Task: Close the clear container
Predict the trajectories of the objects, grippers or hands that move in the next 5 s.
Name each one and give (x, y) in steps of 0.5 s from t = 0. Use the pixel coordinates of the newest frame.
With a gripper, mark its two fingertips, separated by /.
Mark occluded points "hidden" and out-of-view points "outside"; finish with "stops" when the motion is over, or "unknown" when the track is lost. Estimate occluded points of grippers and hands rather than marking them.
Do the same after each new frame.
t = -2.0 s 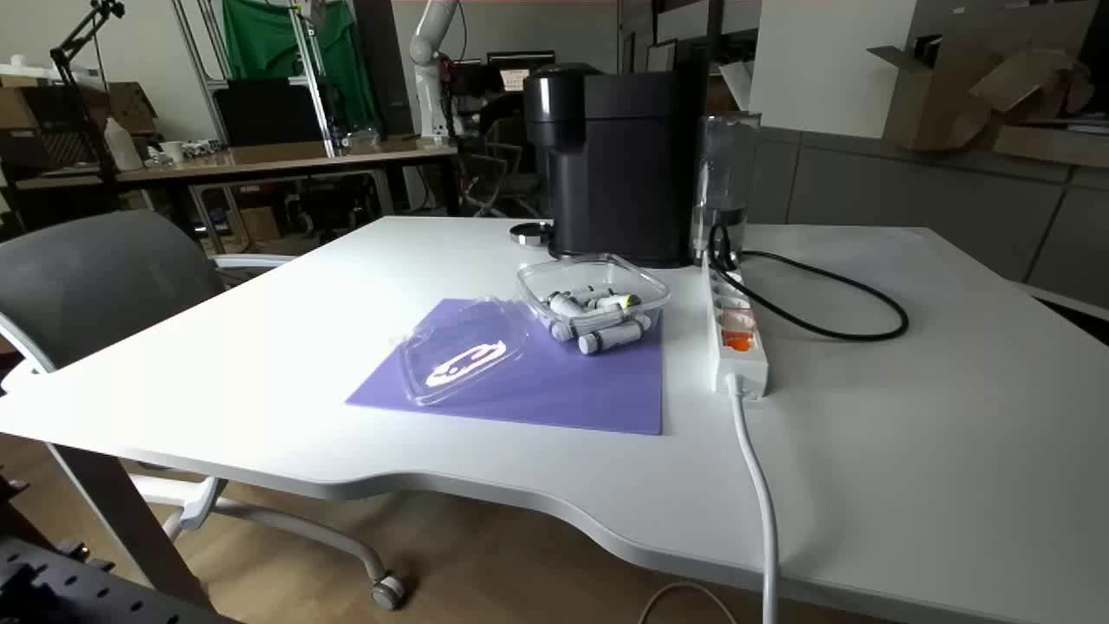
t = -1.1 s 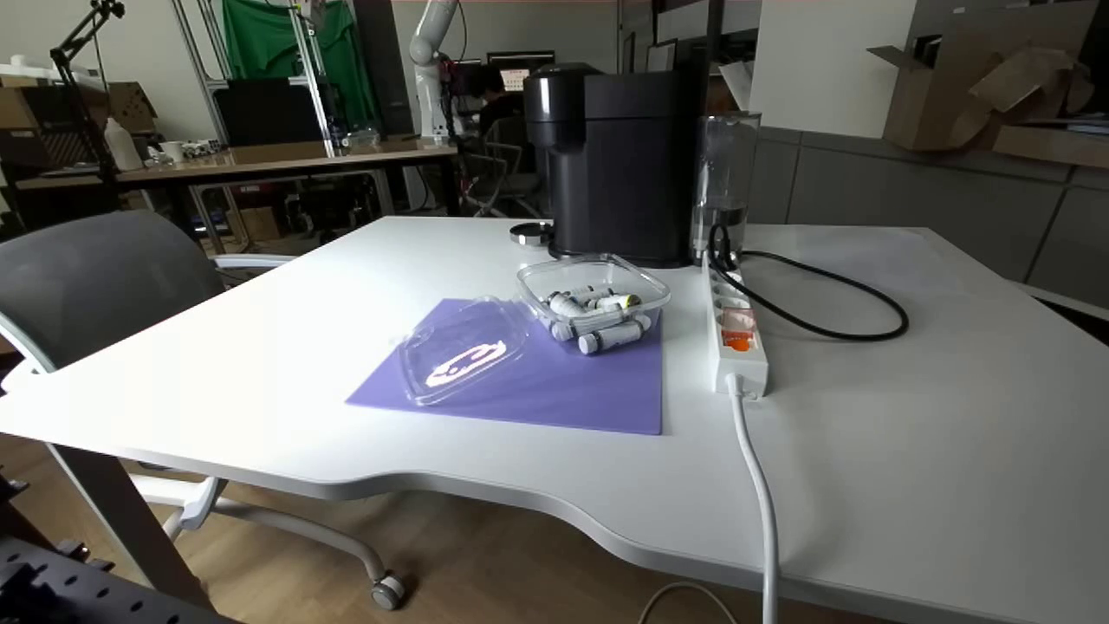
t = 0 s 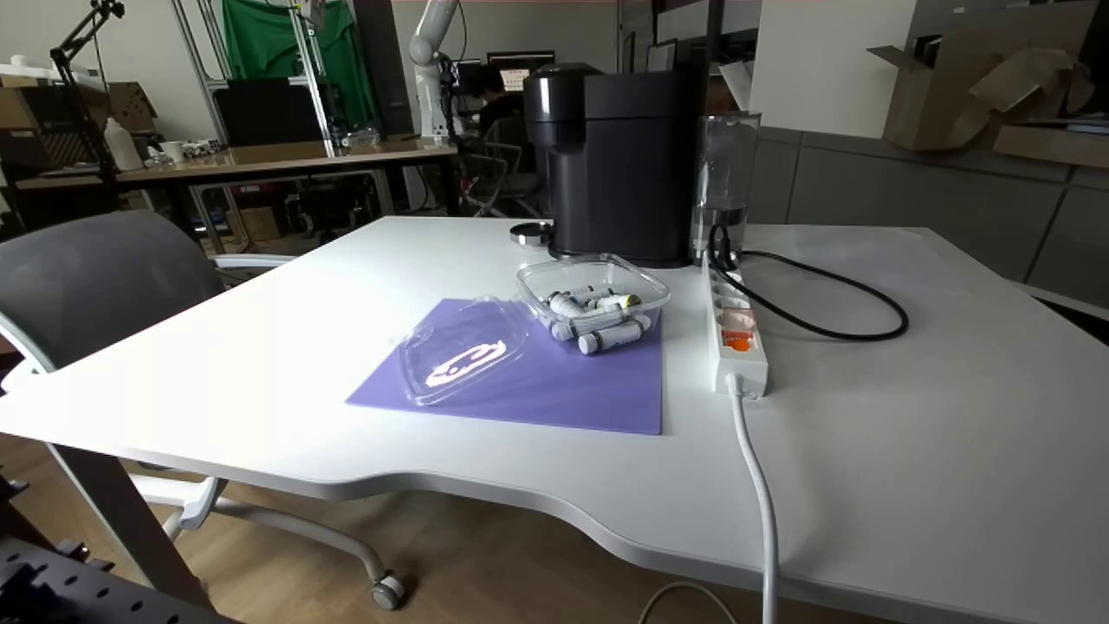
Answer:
gripper: outside (496, 84)/(418, 107) (497, 90)/(423, 110) (506, 136)/(458, 149) (467, 202)/(439, 212) (479, 211)/(451, 220) (482, 238)/(452, 248) (496, 251)/(465, 262) (494, 263)/(464, 275) (488, 279)/(459, 292) (475, 288)/(447, 302)

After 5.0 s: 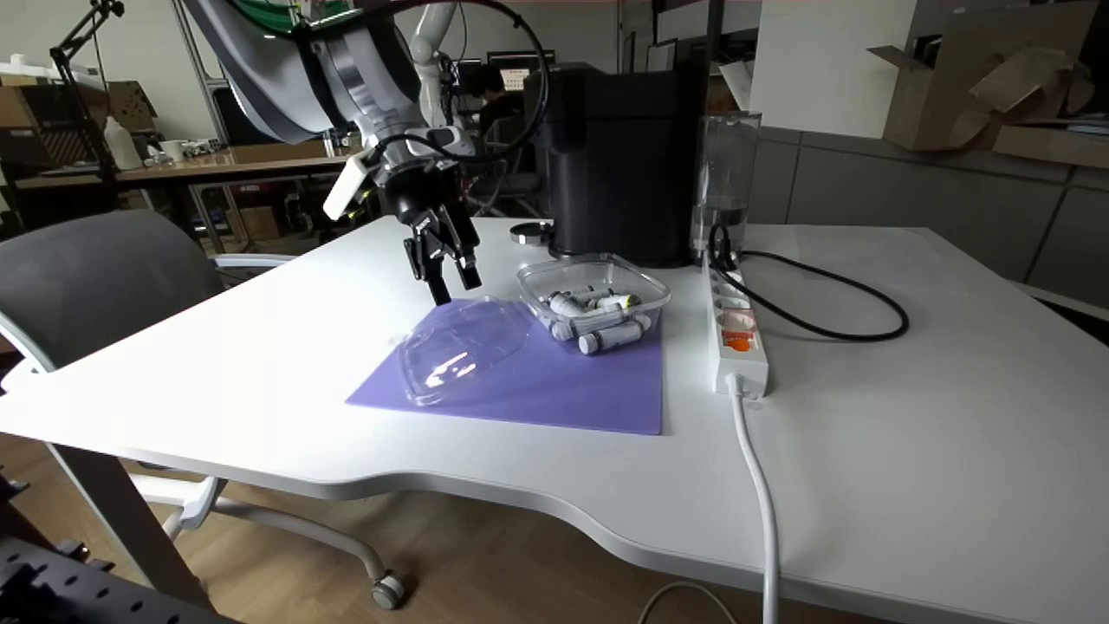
clear plastic clamshell container: (535, 326) (535, 326) (535, 326) (534, 326) (532, 326) (530, 322) (532, 315) (536, 309) (542, 302) (552, 294) (568, 283)
gripper: (475, 288)/(447, 302) (474, 294)/(447, 309) (485, 305)/(457, 319) (476, 304)/(448, 318) (464, 289)/(435, 309) (459, 287)/(426, 313) (470, 293)/(431, 321) (496, 288)/(449, 312) (500, 270)/(447, 293) (511, 260)/(446, 282) (549, 244)/(476, 265)

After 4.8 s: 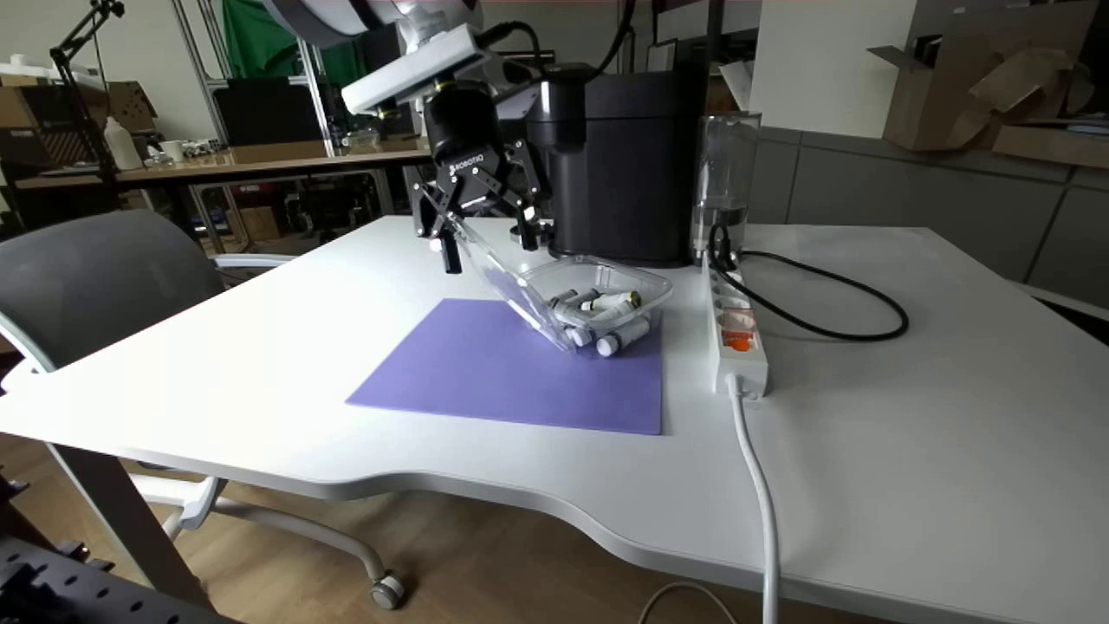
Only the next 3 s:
clear plastic clamshell container: (563, 288) (577, 277) (596, 277) (606, 277) (618, 283) (630, 292) (641, 300)
gripper: (530, 250)/(459, 272) (575, 238)/(501, 259) (617, 219)/(545, 242) (633, 217)/(560, 238) (653, 215)/(582, 236) (665, 190)/(603, 217) (700, 187)/(639, 216)

